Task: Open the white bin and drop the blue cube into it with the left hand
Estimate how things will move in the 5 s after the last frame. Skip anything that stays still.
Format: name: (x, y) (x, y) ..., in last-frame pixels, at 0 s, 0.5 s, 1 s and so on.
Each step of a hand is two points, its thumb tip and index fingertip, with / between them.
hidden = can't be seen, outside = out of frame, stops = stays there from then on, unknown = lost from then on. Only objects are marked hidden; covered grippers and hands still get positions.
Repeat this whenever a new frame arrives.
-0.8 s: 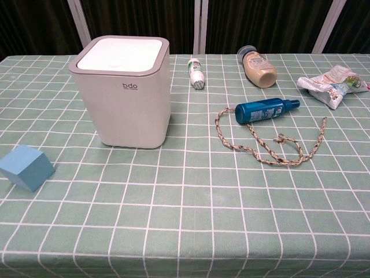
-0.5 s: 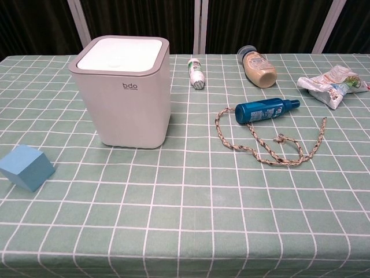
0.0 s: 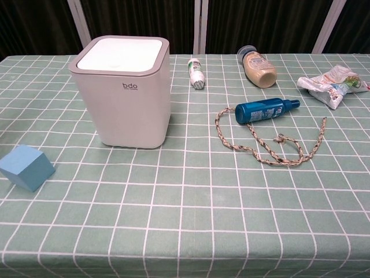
white bin lid: (120, 55) (120, 55) (120, 56) (120, 56) (124, 37) (127, 24) stops
blue cube: (27, 168) (27, 168) (27, 168) (27, 168) (27, 168) (27, 168) (27, 168) (25, 168) (24, 169) hidden (95, 18)
left robot hand: outside (40, 118)/(84, 33) (69, 124)/(120, 46) (81, 127)/(134, 53) outside outside (6, 178)/(45, 128) (19, 187)/(51, 151) (24, 186)/(47, 157) outside (99, 35)/(109, 3)

